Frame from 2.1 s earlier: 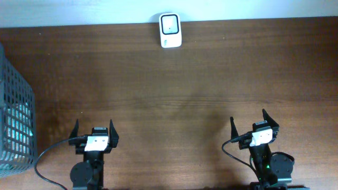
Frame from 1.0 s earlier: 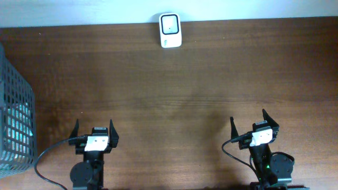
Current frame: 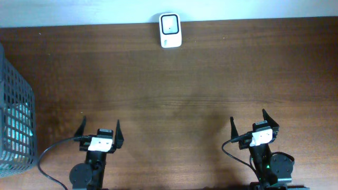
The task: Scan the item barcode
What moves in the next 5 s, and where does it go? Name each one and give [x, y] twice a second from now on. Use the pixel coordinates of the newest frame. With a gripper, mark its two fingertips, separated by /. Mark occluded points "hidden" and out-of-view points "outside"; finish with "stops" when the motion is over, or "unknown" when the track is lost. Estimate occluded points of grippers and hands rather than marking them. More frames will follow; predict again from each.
small teal wipes packet: [16, 128] [16, 128] [16, 128] [16, 128] [14, 124] [11, 120] [9, 93] [60, 70] [143, 101] [155, 116] [155, 116]
robot's left gripper: [87, 116]/[117, 120] [93, 86]/[123, 97] [87, 50]/[118, 60] outside outside/[3, 111] [15, 118]/[24, 110] outside [77, 54]/[81, 53] [155, 88]/[158, 87] [149, 90]/[168, 87] [123, 51]/[148, 53]

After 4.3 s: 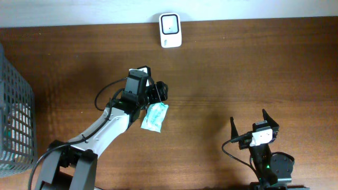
white tube with gold cap: hidden hidden hidden hidden hidden hidden hidden hidden hidden [73, 55] [125, 86]
robot's left gripper: [151, 90]/[167, 86] [145, 66]/[168, 69] [30, 39]/[61, 31] outside outside outside/[1, 137] [4, 145]/[19, 129] [23, 130]/[25, 129] outside [49, 46]/[50, 46] [135, 86]/[136, 86]

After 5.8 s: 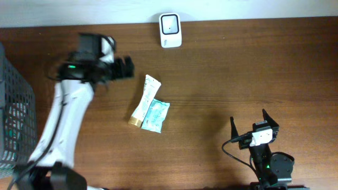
jar with green lid: hidden hidden hidden hidden hidden hidden hidden hidden [176, 74] [201, 86] [203, 87]
robot's left gripper: [108, 71]/[133, 67] outside outside outside outside outside outside [81, 41]/[99, 38] [176, 65]/[189, 69] [197, 78]/[216, 90] [107, 20]/[138, 23]

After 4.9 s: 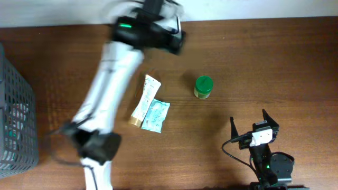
robot's left gripper: [158, 33]/[185, 41] outside outside outside outside [77, 47]/[77, 47] [185, 84]/[185, 84] [169, 85]/[192, 88] outside/[38, 33] outside outside/[7, 123]

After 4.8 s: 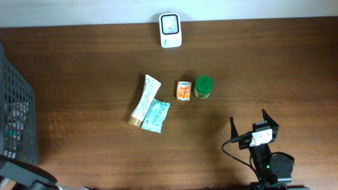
large green and white package: [13, 131] [12, 129] [11, 128] [9, 127] hidden [105, 52] [121, 82] [118, 89] [117, 92] stops
robot's left gripper: outside outside/[20, 127] [1, 133]/[17, 127] [6, 131]/[7, 131] outside [112, 47]/[112, 47] [124, 80]/[124, 80] [114, 73]/[135, 71] [98, 37]/[126, 42] stops
robot's right gripper: [232, 118]/[260, 111] [232, 118]/[260, 111] [232, 118]/[260, 111] [232, 118]/[260, 111] [232, 118]/[260, 111] [232, 118]/[260, 111] [232, 118]/[260, 111] [232, 118]/[260, 111] [225, 121]/[252, 109] [226, 92]/[251, 78] [207, 76]/[226, 69]

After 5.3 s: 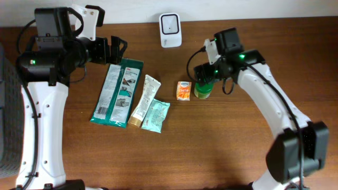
jar with green lid: [203, 87] [205, 86] [206, 85] [209, 83] [211, 82] [210, 81] stops
robot's right gripper: [196, 77]/[219, 69] [195, 87]/[213, 82] [202, 85]/[215, 86] [204, 72]/[216, 81] [198, 68]/[221, 61] [203, 85]/[220, 72] [205, 83]/[217, 78] [203, 75]/[215, 78] [202, 78]/[219, 70] [202, 77]/[218, 71] [204, 78]/[216, 75]

